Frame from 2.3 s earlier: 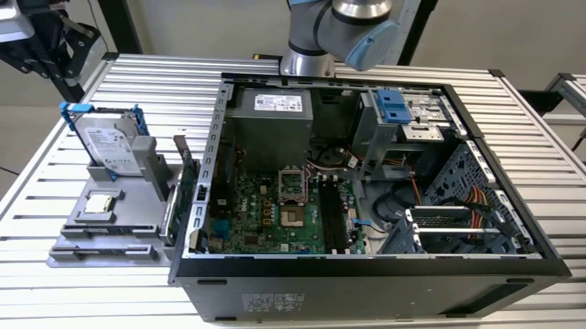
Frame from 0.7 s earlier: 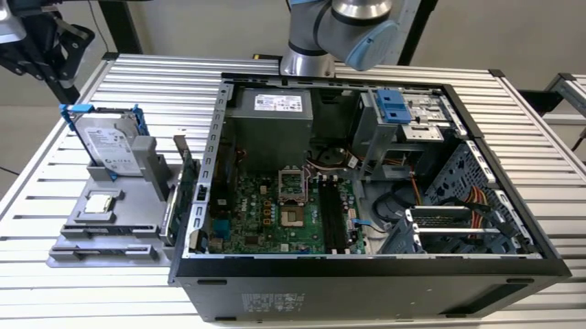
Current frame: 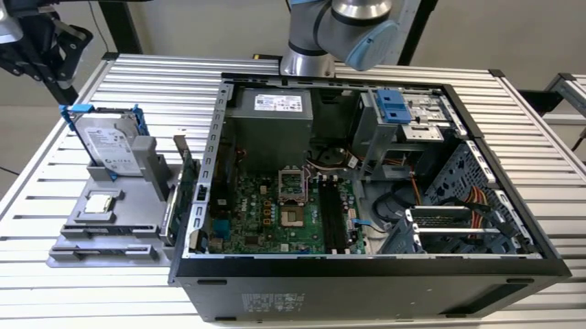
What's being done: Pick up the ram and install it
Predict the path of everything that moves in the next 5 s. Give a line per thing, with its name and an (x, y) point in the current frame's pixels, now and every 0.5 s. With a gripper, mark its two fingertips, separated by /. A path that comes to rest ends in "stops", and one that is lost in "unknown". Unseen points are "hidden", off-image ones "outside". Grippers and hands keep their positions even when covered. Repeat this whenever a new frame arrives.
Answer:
gripper: (70, 99)/(70, 99) (70, 99)/(70, 99) (70, 101)/(70, 101) (69, 105)/(69, 105) (69, 107)/(69, 107) (69, 107)/(69, 107) (68, 108)/(68, 108) (68, 110)/(68, 110) (67, 111)/(67, 111) stops

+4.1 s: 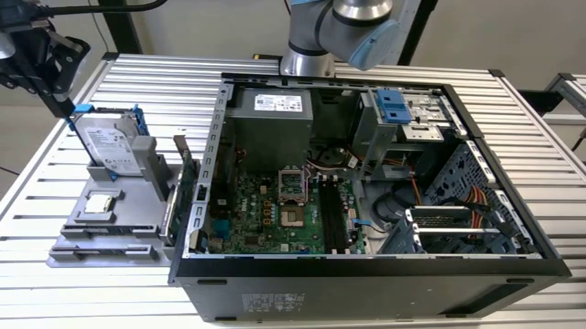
gripper: (67, 111)/(67, 111) (66, 113)/(66, 113) (64, 115)/(64, 115) (63, 119)/(63, 119) (62, 123)/(62, 123) (61, 128)/(61, 128) (63, 132)/(63, 132) stops

